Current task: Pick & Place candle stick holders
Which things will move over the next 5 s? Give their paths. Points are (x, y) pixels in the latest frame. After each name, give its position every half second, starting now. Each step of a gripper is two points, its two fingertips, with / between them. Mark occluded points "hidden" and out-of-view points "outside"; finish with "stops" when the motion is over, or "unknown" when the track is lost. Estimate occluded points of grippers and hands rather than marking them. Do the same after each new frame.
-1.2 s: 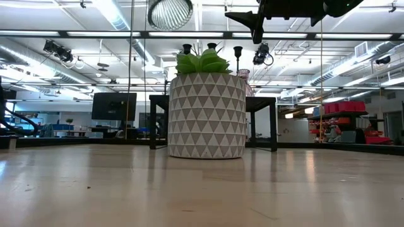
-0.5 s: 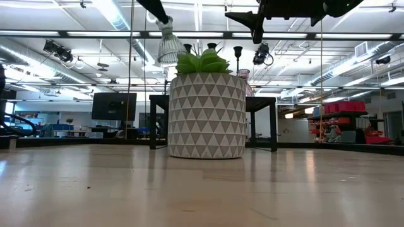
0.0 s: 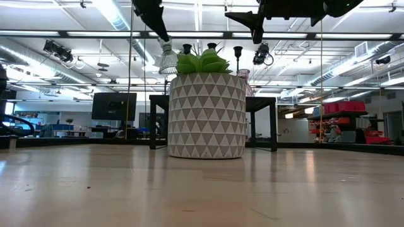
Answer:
clear ribbed glass candlestick holder: (169, 58) (173, 70) (175, 80) stops
robot's left gripper: (167, 40)/(168, 40) (174, 51)/(174, 51) (179, 68)/(179, 68) (181, 68)/(181, 68) (181, 68)/(181, 68) (181, 68)/(181, 68) (181, 68)/(183, 67) (183, 54)/(185, 55) (177, 13)/(176, 8) outside (112, 36)/(106, 29)
robot's right gripper: outside/(226, 14) outside/(226, 14) outside/(226, 14) outside/(226, 14) outside/(226, 14) outside/(226, 14) outside/(226, 14) outside/(226, 14) outside/(226, 14) outside/(226, 14) (272, 3)/(269, 22)

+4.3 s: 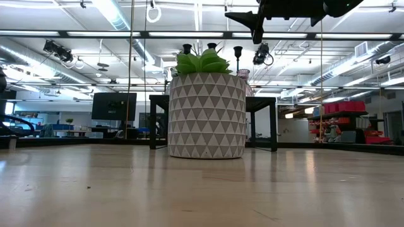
robot's left gripper: outside (112, 26)/(107, 19) (115, 65)/(109, 60) (110, 89)/(105, 83) (110, 89)/(105, 83) (101, 70)/(93, 63) (92, 38)/(80, 29) stops
robot's right gripper: outside/(226, 14) (252, 0)/(251, 19) (293, 28)/(288, 47) (305, 82)/(303, 97) (305, 84)/(304, 99) (310, 86)/(307, 102) (346, 74)/(330, 96) (332, 81)/(320, 98) outside/(325, 11) (337, 7)/(320, 18) (337, 7)/(320, 18)

